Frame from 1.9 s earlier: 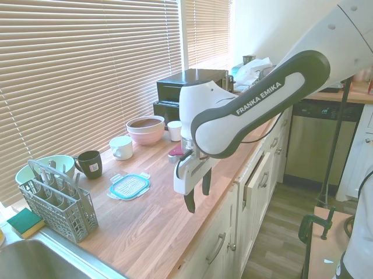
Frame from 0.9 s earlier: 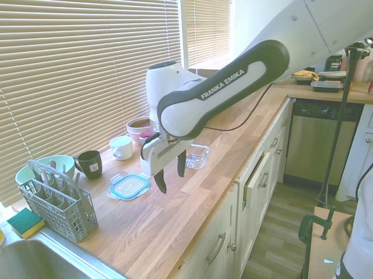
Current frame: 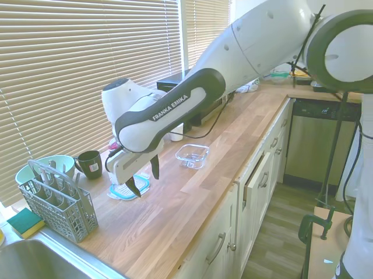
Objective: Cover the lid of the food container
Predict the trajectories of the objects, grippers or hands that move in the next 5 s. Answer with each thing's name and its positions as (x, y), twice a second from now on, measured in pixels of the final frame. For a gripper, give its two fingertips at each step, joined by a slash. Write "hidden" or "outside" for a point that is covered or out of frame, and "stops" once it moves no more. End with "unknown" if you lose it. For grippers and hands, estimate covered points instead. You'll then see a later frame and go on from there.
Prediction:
clear container lid with blue rim: (129, 186) (129, 186) (129, 186) (129, 186) (129, 186) (129, 186) (129, 186) (130, 186) (130, 186) (131, 185) (136, 181)
robot gripper with black fingers: (140, 196)/(157, 179) (130, 196)/(148, 178) (123, 196)/(141, 179) (116, 197)/(134, 180) (112, 196)/(131, 179) (109, 197)/(128, 179) (108, 199)/(127, 181) (110, 200)/(128, 183) (112, 199)/(129, 183) (114, 199)/(130, 183) (120, 195)/(129, 187)

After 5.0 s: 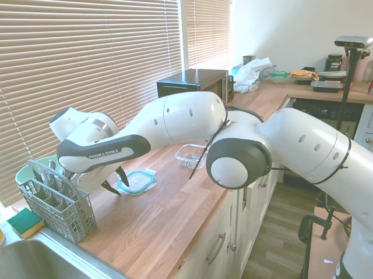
clear container lid with blue rim: (136, 181) (137, 181) (138, 180) (134, 180) (134, 178) (141, 178) (147, 177) (149, 176) (157, 172) (163, 166) (167, 163)
robot gripper with black fingers: (120, 195)/(129, 187) (123, 192)/(128, 189) (124, 192)/(128, 189) (118, 188)/(121, 186) (118, 182)/(122, 180) (127, 176)/(130, 173) (136, 169)/(140, 167) (145, 164)/(148, 161) (154, 158)/(158, 156) (160, 153)/(164, 151) (165, 149)/(168, 147)

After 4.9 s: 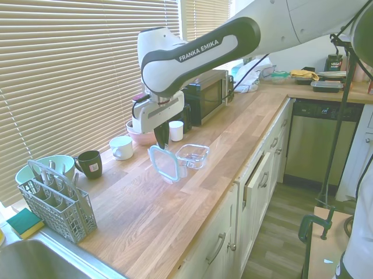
clear container lid with blue rim: (166, 163) (171, 162) (177, 159) (180, 156) (183, 151) (191, 145) (193, 144) (189, 144) (185, 143) (188, 144) (191, 146)
robot gripper with black fingers: (163, 150)/(167, 148) (170, 148)/(173, 146) (175, 146)/(179, 143) (179, 142)/(182, 140) (183, 137)/(186, 135) (191, 131)/(194, 129) (194, 130)/(197, 127) (190, 129)/(193, 127) (187, 129)/(190, 126) (192, 130)/(194, 128) (197, 131)/(199, 130)

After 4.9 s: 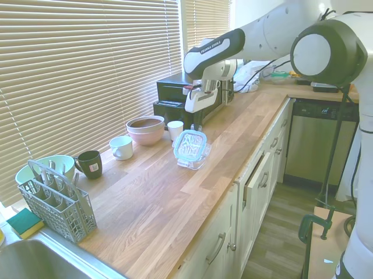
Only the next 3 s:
clear container lid with blue rim: (191, 145) (190, 148) (190, 151) stops
robot gripper with black fingers: (196, 131)/(199, 129) (197, 136)/(200, 134) (198, 141)/(201, 139) (198, 144)/(202, 141) (198, 145)/(202, 142) (195, 142)/(203, 138) (194, 136)/(205, 130)

